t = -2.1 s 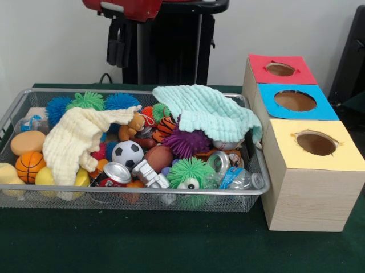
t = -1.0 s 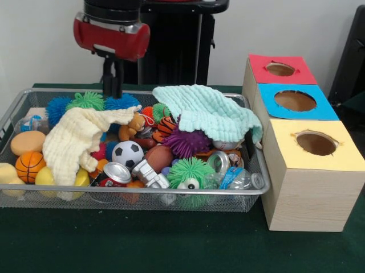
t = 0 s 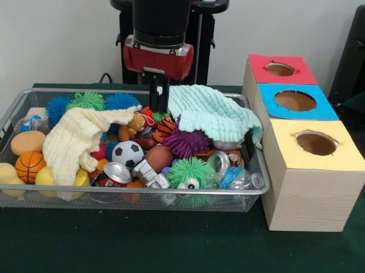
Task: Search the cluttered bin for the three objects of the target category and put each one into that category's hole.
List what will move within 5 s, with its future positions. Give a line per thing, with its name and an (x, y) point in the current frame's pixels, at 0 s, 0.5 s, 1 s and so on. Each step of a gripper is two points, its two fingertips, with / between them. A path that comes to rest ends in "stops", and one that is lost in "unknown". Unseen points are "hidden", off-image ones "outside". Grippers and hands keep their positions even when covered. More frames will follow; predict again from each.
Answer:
gripper: (155, 113)/(155, 113) (161, 118)/(161, 118) (174, 119)/(174, 119) (200, 120)/(200, 120) (211, 126)/(211, 126) (210, 125)/(210, 125) (203, 112)/(203, 112) (193, 99)/(193, 99) (193, 111)/(193, 111) (194, 120)/(194, 120) (190, 120)/(190, 120)

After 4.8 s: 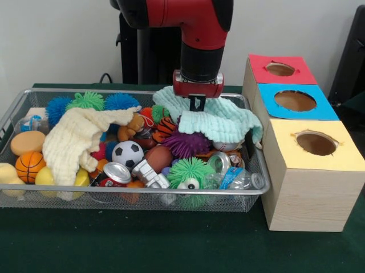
mint green cloth: (209, 115) (208, 115) (208, 115) (208, 116) (210, 120) (210, 122) (210, 123) (208, 120) (199, 116) (190, 116) (177, 117)
gripper: (193, 120)/(193, 120) (189, 120)/(189, 120) (196, 120)/(179, 120) (197, 120)/(179, 120) (193, 126)/(175, 125) (181, 134)/(172, 133) (178, 135)/(178, 135) (173, 123)/(173, 123) (162, 102)/(162, 102) (158, 96)/(158, 96) (139, 88)/(139, 88)

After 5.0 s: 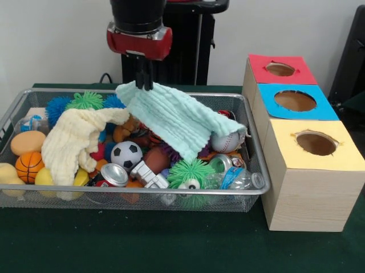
mint green cloth: (177, 117) (146, 114) (132, 111) (107, 98) (89, 65) (85, 60) (86, 61) (86, 68) (86, 99) (90, 133) (90, 135)
gripper: (139, 88)/(139, 88) (107, 78)/(107, 78) (94, 71)/(94, 71) (87, 51)/(87, 51) (68, 10)/(68, 10) outside (65, 1)/(65, 1) (66, 12)/(66, 12) (63, 25)/(63, 25) (73, 37)/(49, 34) (80, 41)/(56, 38)

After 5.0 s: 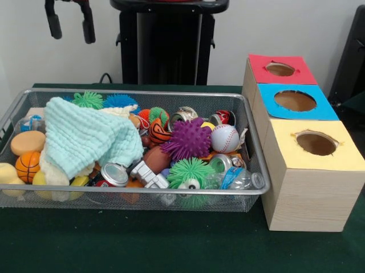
purple spiky toy: (188, 140) (188, 140) (188, 140) (188, 140) (188, 140) (188, 140) (188, 140) (189, 140) (200, 142) (218, 144) (218, 144)
white baseball: (225, 139) (225, 139) (225, 139) (225, 139) (225, 139) (225, 139) (225, 139) (225, 139) (229, 138) (233, 135) hidden
red soda can: (110, 180) (110, 180) (110, 180) (110, 180) (110, 180) (110, 180) (109, 181) (105, 184) stops
orange tiger-striped toy: (160, 133) (160, 133) (160, 133) (160, 133) (160, 133) (160, 133) (160, 134) (162, 136) (167, 139) (171, 139) (171, 139)
gripper: (77, 39)/(52, 36) (114, 62)/(88, 59) (155, 82)/(130, 81) (159, 91)/(135, 90) (144, 98)/(144, 98) (137, 98)/(137, 98) (152, 124)/(152, 124) (160, 147)/(160, 147) (175, 149)/(175, 149) (209, 150)/(209, 150) (241, 157)/(241, 157)

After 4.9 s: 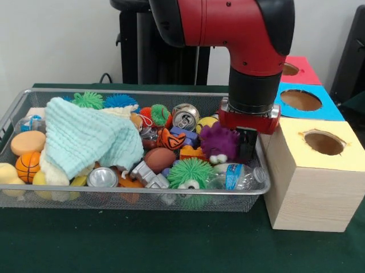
purple spiky toy: (220, 143) (213, 148) (208, 152) (208, 152) (208, 152) (208, 152) (208, 152) (208, 152) (208, 152) (208, 153) (206, 159)
white baseball: hidden hidden (226, 135) (226, 135) (226, 135) (226, 135) (228, 136) (230, 138) (234, 139) (234, 141) (236, 149)
yellow smiley ball: (208, 129) (208, 129) (208, 129) (208, 129) (209, 129) (210, 129) (211, 130) (212, 131) (209, 131) (209, 133) (208, 138)
gripper: (242, 158)/(242, 158) (225, 138)/(225, 138) (156, 108)/(156, 108) (127, 103)/(127, 103) (161, 113)/(161, 113) (170, 119)/(170, 119) (198, 125)/(198, 125) (203, 132)/(203, 132) (208, 140)/(208, 140) (206, 146)/(206, 146) (206, 162)/(206, 162)

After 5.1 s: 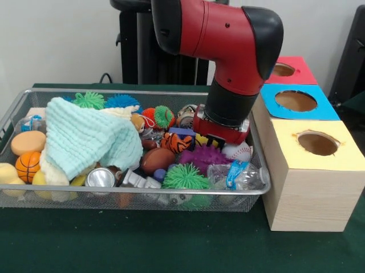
purple spiky toy: (205, 160) (205, 158) (205, 158) (205, 158) (205, 158) (205, 158) (205, 158) (203, 158) (203, 158) (198, 155) (197, 155)
yellow smiley ball: (208, 139) (209, 138) (210, 136) (210, 136) (210, 136) (210, 136) (211, 135) (214, 133) (215, 134) stops
orange tiger-striped toy: (176, 143) (176, 142) (167, 140) stops
gripper: (205, 162)/(205, 162) (206, 152)/(206, 152) (164, 140)/(164, 140) (149, 140)/(149, 140) (169, 134)/(169, 134) (189, 128)/(189, 128) (217, 135)/(217, 135) (223, 139)/(223, 139) (222, 146)/(222, 146) (221, 158)/(221, 158) (217, 156)/(217, 156)

